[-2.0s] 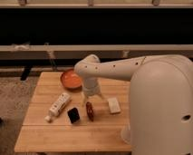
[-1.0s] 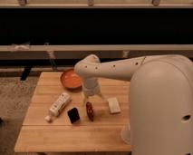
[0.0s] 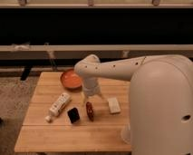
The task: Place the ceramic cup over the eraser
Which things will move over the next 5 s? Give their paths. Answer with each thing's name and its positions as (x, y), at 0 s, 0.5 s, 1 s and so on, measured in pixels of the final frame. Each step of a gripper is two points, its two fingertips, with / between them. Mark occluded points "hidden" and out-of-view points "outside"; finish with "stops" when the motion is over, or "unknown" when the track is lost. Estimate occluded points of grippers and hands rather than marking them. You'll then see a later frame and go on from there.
robot's right gripper: (83, 106)/(101, 99) (85, 105)/(104, 98) (99, 105)/(119, 100) (107, 105)/(129, 103) (113, 111)/(136, 111) (120, 118)/(143, 120) (122, 124)/(146, 129) (123, 128)/(146, 134) (122, 127)/(145, 133) (121, 125)/(141, 130) (127, 126)/(134, 127)

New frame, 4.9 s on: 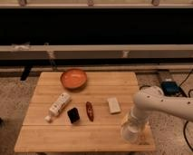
white ceramic cup: (131, 132) (129, 129) (125, 124) (116, 117) (106, 108) (97, 98) (89, 94) (81, 94) (75, 101) (73, 108) (72, 113)
robot's right gripper: (125, 126)/(135, 128) (129, 124)/(131, 124) (126, 119)/(128, 120) (115, 112)/(116, 112) (106, 104)/(107, 104) (97, 95)/(98, 95) (88, 91)/(89, 90) (80, 92)/(81, 91) (74, 98)/(75, 97) (70, 106)/(74, 102) (65, 119)/(78, 105)

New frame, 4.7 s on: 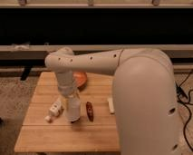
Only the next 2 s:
white ceramic cup: (72, 111) (72, 114) (72, 117) (75, 116) (75, 116)
robot's right gripper: (68, 110)/(76, 103) (65, 122)/(80, 105) (65, 122)/(79, 105) (69, 115)/(84, 100) (80, 100)/(95, 89)

